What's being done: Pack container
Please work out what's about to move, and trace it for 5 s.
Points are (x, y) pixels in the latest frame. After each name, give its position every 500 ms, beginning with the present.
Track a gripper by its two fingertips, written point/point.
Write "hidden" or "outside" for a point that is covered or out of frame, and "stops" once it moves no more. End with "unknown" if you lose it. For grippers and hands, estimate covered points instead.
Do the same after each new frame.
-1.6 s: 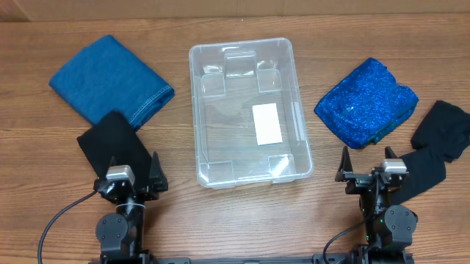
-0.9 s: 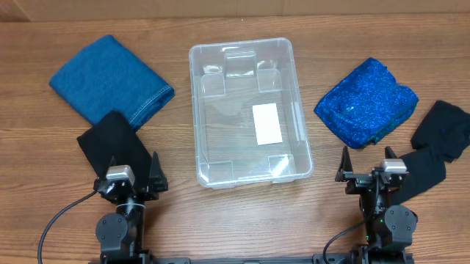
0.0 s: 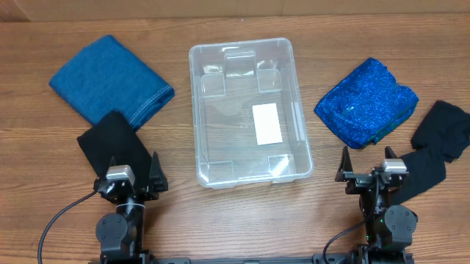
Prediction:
sparkly blue cloth: (366, 103) (366, 103) (366, 103) (366, 103) (366, 103) (358, 102) (331, 102) (291, 105) (251, 107) (235, 110) (243, 110)
robot's left gripper: (115, 158)/(154, 153) (115, 158)/(154, 153) (100, 148)/(142, 142) (98, 120)/(141, 109) (95, 113)/(139, 101) (96, 113)/(139, 102) (96, 112)/(139, 101) (96, 111)/(139, 100) (96, 113)/(140, 102) (97, 116)/(140, 105) (98, 117)/(141, 106)
robot's right gripper: (345, 148)/(385, 149) (345, 148)/(385, 149) (355, 134)/(394, 139) (359, 92)/(397, 104) (380, 106)/(403, 127) (368, 109)/(380, 122) (363, 106)/(365, 109) (301, 77)/(304, 76) (251, 104)/(253, 103) (239, 104)/(261, 82) (322, 82)/(365, 81)

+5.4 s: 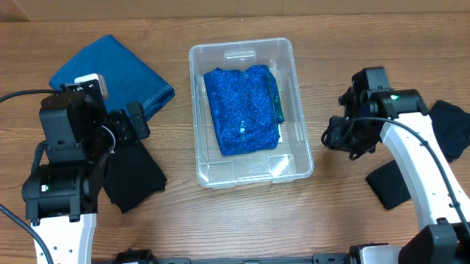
small black folded cloth: (407, 177) (407, 177) (407, 177) (407, 177) (407, 177) (407, 177) (399, 170) (367, 151) (320, 125) (273, 100) (258, 93)
robot's right gripper: (326, 144)/(337, 146) (308, 143)/(331, 146) (427, 150)/(446, 186) (413, 160)/(425, 196) (403, 163)/(418, 198) (401, 172)/(408, 207) (392, 179)/(393, 182) (373, 139)/(373, 140) (281, 83)/(282, 83) (242, 88)/(243, 88) (251, 102)/(280, 98)

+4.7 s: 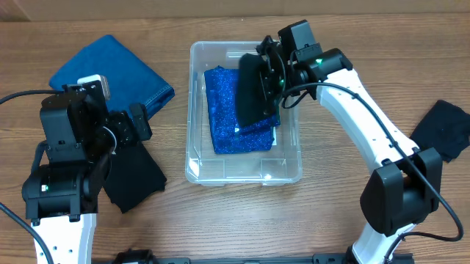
clear plastic container: (243, 114) (246, 114) (249, 114) stops
small black folded cloth: (254, 89) (260, 95) (266, 101) (272, 107) stops
small black folded cloth: (442, 131) (442, 131) (442, 131) (442, 131) (441, 130) (439, 128) (400, 107) (309, 67) (234, 99) (252, 143) (253, 152)
robot's right gripper: (257, 91)/(257, 90) (253, 100)/(285, 96) (275, 108)/(275, 108) (300, 60)/(311, 61) (457, 120)/outside (439, 136)/(450, 167) (420, 139)/(421, 140) (291, 80)/(293, 80) (236, 110)/(238, 110) (268, 148)/(269, 146) (259, 171)/(263, 146)

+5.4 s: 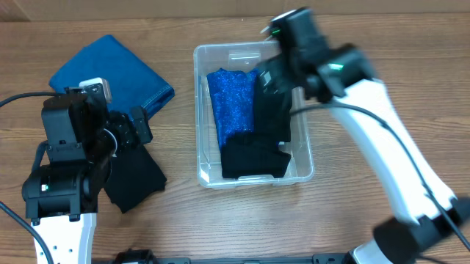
clear plastic container: (253, 114) (246, 114) (240, 114) stops
sparkly blue cloth: (245, 112) (241, 111) (238, 110) stops
small black folded cloth: (272, 107) (268, 109) (265, 111) stops
small black folded cloth: (253, 155) (247, 155) (242, 155) (242, 155) (242, 155) (242, 155) (242, 155) (242, 155) (242, 155) (239, 158) (239, 159)
large black folded cloth: (122, 161) (122, 161) (122, 161) (126, 160) (131, 155) (162, 140) (219, 127) (238, 141) (239, 143) stops
robot's left gripper: (103, 123)/(145, 113) (78, 164)/(114, 138) (98, 182)/(129, 159) (94, 180)/(122, 156) (122, 164)/(124, 162) (111, 117)/(114, 115) (231, 125)/(233, 129) (233, 115)/(249, 147) (239, 138)/(245, 143) (189, 91)/(227, 104) (73, 134)/(92, 108)
robot's right gripper: (271, 73)/(311, 57) (329, 115)/(363, 129) (301, 115)/(336, 125) (315, 116)/(350, 128) (315, 118)/(351, 128) (315, 117)/(351, 128) (371, 113)/(406, 133) stops

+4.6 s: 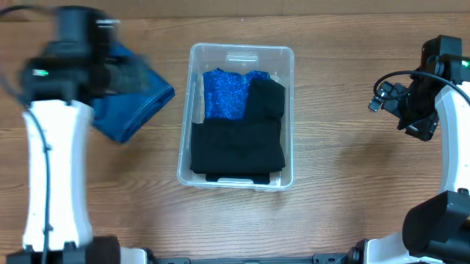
folded blue jeans: (112, 87) (115, 87) (127, 79) (178, 79) (236, 92) (239, 117) (242, 113) (235, 119) (236, 123) (234, 125) (232, 125)
robot's left gripper: (104, 83)/(148, 75) (83, 127)/(100, 104) (118, 97)/(121, 91) (96, 55)/(97, 54) (222, 96)/(223, 97) (228, 114)/(229, 115) (208, 95)/(230, 112) (201, 88)/(212, 92) (216, 139)/(218, 139) (129, 89)/(172, 88) (120, 77)/(164, 74)
robot's right gripper: (371, 112)/(406, 132) (371, 111)/(406, 130) (370, 110)/(405, 129) (369, 112)/(405, 130) (369, 112)/(405, 130) (369, 112)/(405, 130) (369, 112)/(405, 130) (369, 112)/(405, 130) (363, 104)/(397, 121) (286, 90)/(317, 95) (357, 73)/(395, 88)

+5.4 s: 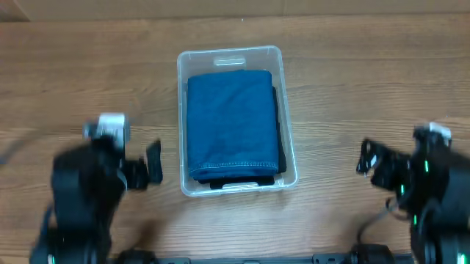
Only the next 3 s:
robot's left gripper: (113, 139)/(159, 140) (115, 192)/(160, 193) (115, 192)/(160, 193) (116, 192)/(160, 193) (122, 188)/(164, 189) (131, 154)/(170, 157) (131, 154)/(170, 157)
robot's right gripper: (364, 142)/(405, 156) (362, 166)/(403, 179) (342, 147)/(379, 149) (337, 148)/(372, 149) stops

